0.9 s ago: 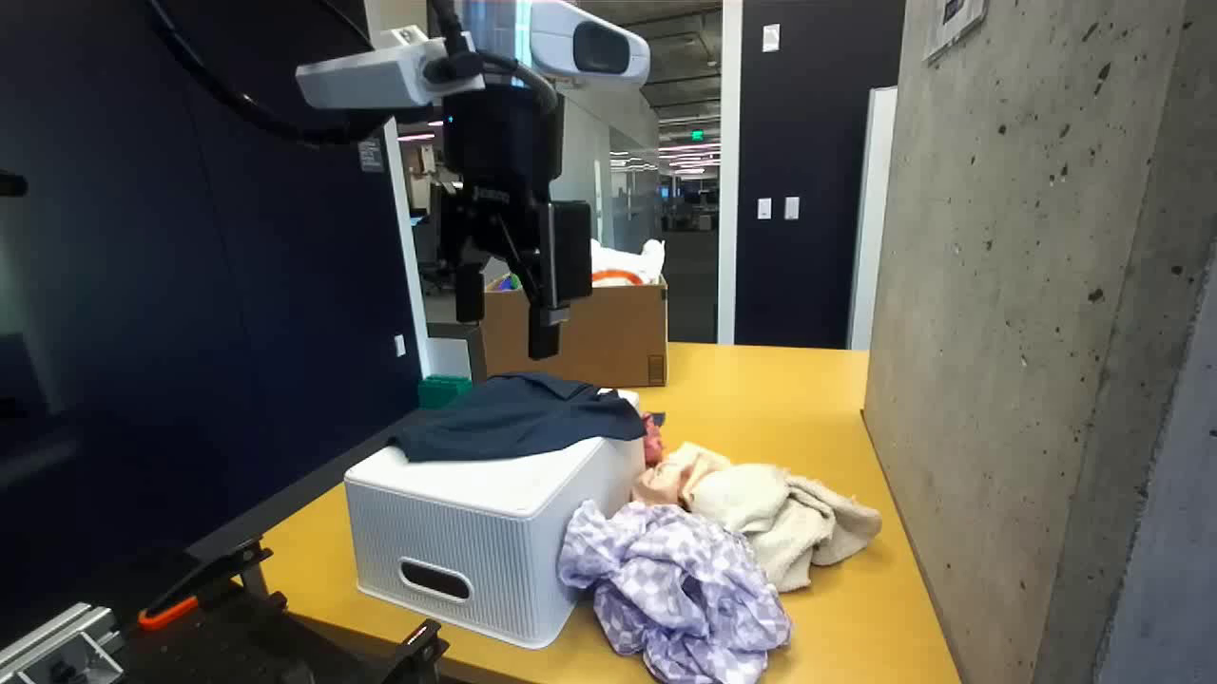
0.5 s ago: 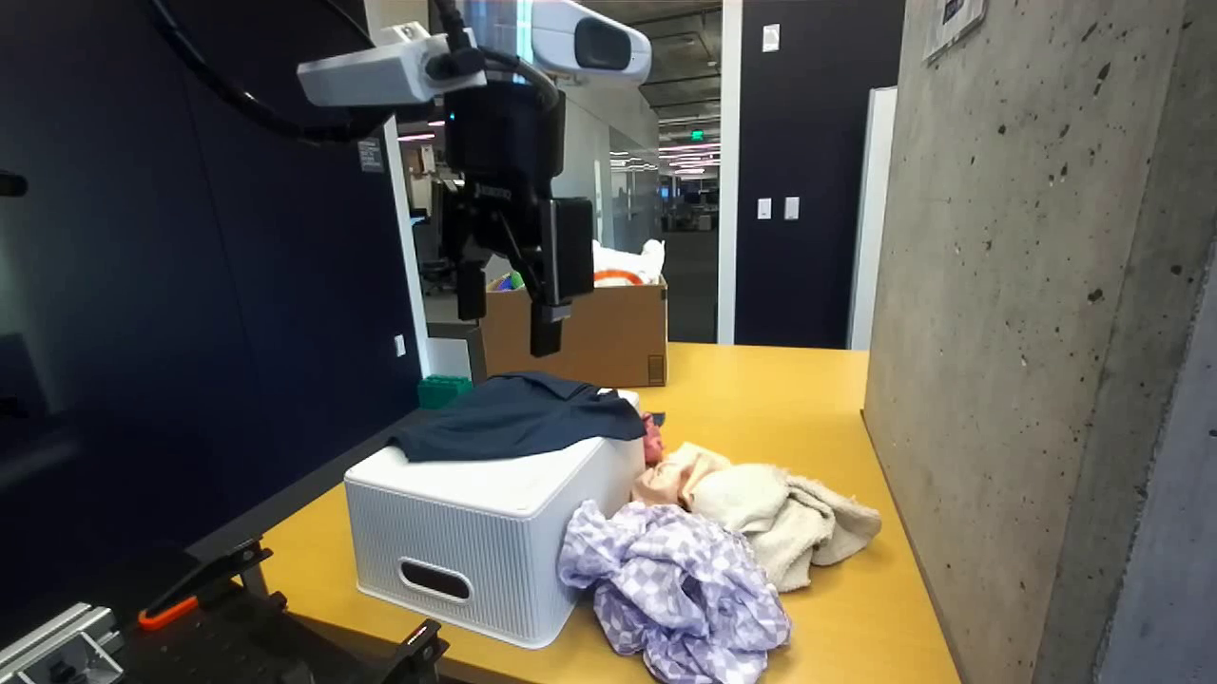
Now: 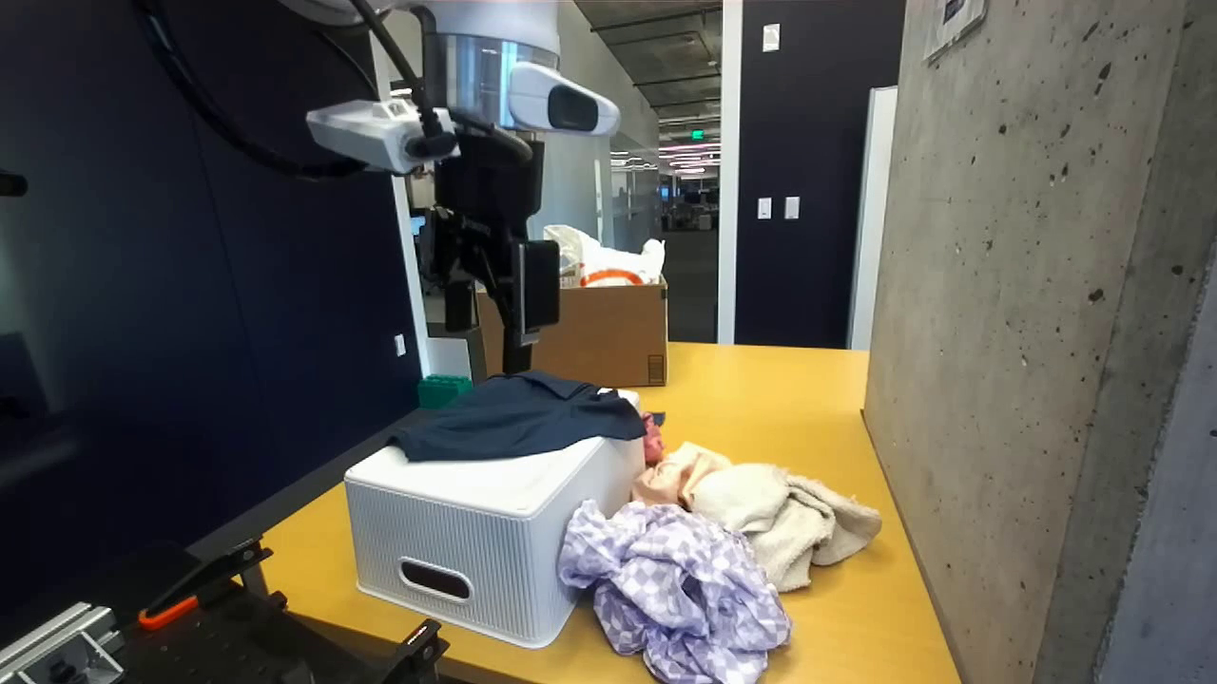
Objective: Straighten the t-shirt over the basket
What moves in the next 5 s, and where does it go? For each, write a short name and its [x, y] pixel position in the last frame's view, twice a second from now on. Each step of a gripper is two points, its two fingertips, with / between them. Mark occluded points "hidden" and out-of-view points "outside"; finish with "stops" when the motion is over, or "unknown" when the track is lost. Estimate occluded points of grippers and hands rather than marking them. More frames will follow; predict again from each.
dark navy t-shirt: [517, 418] [517, 418] [517, 418] [517, 418] [517, 418] [516, 419] [514, 423] [506, 437] [493, 460] [498, 477] [498, 477]
gripper: [514, 370]/[460, 333] [502, 430]/[462, 390] [490, 435]/[456, 402] [493, 454]/[461, 424] [502, 463]/[476, 440] [497, 455]/[490, 449] [503, 451]/[502, 450] [525, 449]/[524, 448] [564, 485]/[563, 484] [596, 517]/[580, 500] [583, 488]/[545, 458]

